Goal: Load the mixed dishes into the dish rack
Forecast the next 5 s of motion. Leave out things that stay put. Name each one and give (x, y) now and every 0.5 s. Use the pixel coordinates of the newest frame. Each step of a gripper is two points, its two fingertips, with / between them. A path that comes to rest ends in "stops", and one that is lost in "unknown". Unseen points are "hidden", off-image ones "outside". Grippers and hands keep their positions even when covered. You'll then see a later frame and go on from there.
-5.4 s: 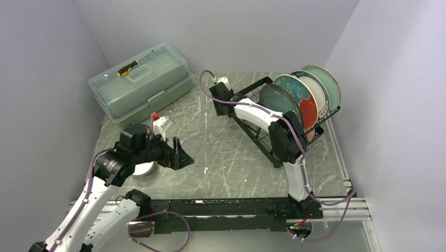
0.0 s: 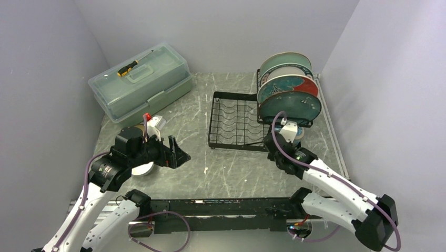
light green plate: (286, 69) (284, 68) (283, 68) (282, 67) (280, 67) (279, 66) (277, 66) (276, 65) (275, 65) stops
white plate with patterned rim: (286, 79) (286, 79) (285, 78) (284, 77) (283, 76) (283, 75) (282, 74) (281, 74) stops
red and teal plate: (288, 92) (288, 91) (288, 89) (288, 88) (288, 87) (288, 86) (288, 85) (288, 83) (288, 82) stops
dark teal plate: (290, 107) (291, 105) (291, 104) (292, 102) (293, 100) (293, 98) (294, 97) (295, 95) (295, 93) (296, 91) (297, 90)
blue mug: (293, 132) (292, 130) (292, 129) (292, 127) (291, 125) (291, 123) (291, 121) (291, 120) (290, 118) (290, 116) (290, 114)
robot's right gripper: (275, 150)/(275, 150) (285, 142)/(286, 142) (278, 138)/(281, 139) (242, 141)/(250, 141) (214, 119)/(226, 117) (213, 110)/(223, 109) (210, 110)/(218, 109) (214, 115)/(216, 114) (217, 123)/(217, 123) (220, 142)/(221, 142) (221, 157)/(222, 156)

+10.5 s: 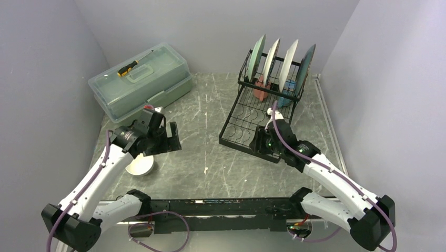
white bowl: (139, 164) (139, 164) (139, 164) (139, 164) (139, 164) (141, 162) (154, 152) (185, 133) (217, 115) (241, 116) (259, 122)
robot's left gripper: (159, 152)/(180, 148) (148, 153)/(167, 145) (145, 158)/(158, 150) (148, 157)/(156, 153) (152, 157)/(154, 156) (154, 156)/(154, 156) (164, 142)/(164, 142) (189, 122)/(189, 122) (218, 109)/(218, 109) (240, 112)/(240, 112) (256, 119)/(256, 119)
robot's right gripper: (250, 145)/(258, 145) (239, 148)/(246, 147) (236, 152)/(242, 150) (236, 153)/(242, 151) (236, 153)/(242, 151) (237, 153)/(243, 150) (241, 153)/(247, 151) (246, 153)/(252, 151) (256, 150)/(262, 148) (264, 149)/(269, 146) (266, 151)/(271, 148)

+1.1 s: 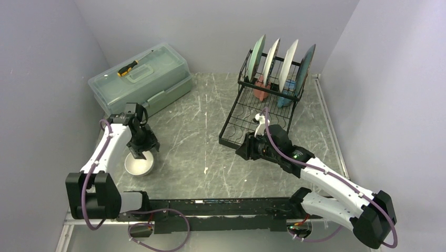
white bowl: (139, 164) (139, 164) (139, 164) (141, 162) (157, 150) (190, 130) (221, 115) (244, 117) (261, 123) (271, 130) (276, 135)
robot's left gripper: (146, 158)/(158, 151) (149, 158)/(156, 153) (153, 157)/(154, 156) (155, 155)/(155, 155) (167, 139)/(167, 139) (195, 119)/(195, 119) (221, 107)/(221, 107) (243, 113)/(243, 113) (258, 120)/(258, 120) (268, 127)/(268, 127) (274, 132)/(274, 132)
robot's right gripper: (236, 152)/(242, 150) (236, 153)/(242, 151) (236, 153)/(242, 151) (238, 152)/(244, 150) (241, 153)/(247, 151) (247, 152)/(253, 150) (258, 149)/(264, 147) (264, 149)/(269, 146) (266, 151)/(271, 148) (271, 152)/(275, 149) (273, 154)/(277, 151)

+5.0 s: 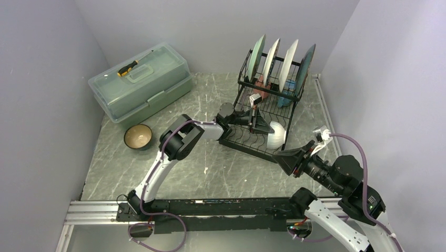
white bowl: (276, 135) (277, 135) (279, 136) (280, 135) (279, 135) (277, 137) (275, 137) (273, 137) (269, 137) stops
robot's left gripper: (274, 132)/(274, 132) (276, 132)/(276, 132) (277, 133)/(277, 133) (278, 131)/(278, 131) (277, 132)/(277, 132) (275, 132)/(275, 132) (272, 133)/(272, 133) (271, 133)/(271, 133) (265, 133)/(265, 133) stops

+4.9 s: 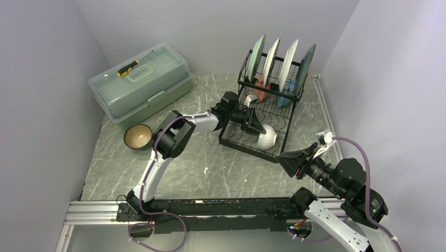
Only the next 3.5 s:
robot's left gripper: (264, 135)/(265, 133) (265, 139)/(268, 137) (266, 140)/(271, 138) (265, 138)/(271, 139) (254, 137)/(262, 139) (232, 125)/(242, 128) (187, 124)/(201, 125) (158, 134)/(172, 133)
robot's right gripper: (276, 156)/(281, 153) (277, 156)/(282, 153) (278, 158)/(283, 155) (278, 159)/(284, 155) (277, 159)/(282, 155) (273, 156)/(278, 153) (265, 154)/(272, 150) (259, 152)/(266, 148)

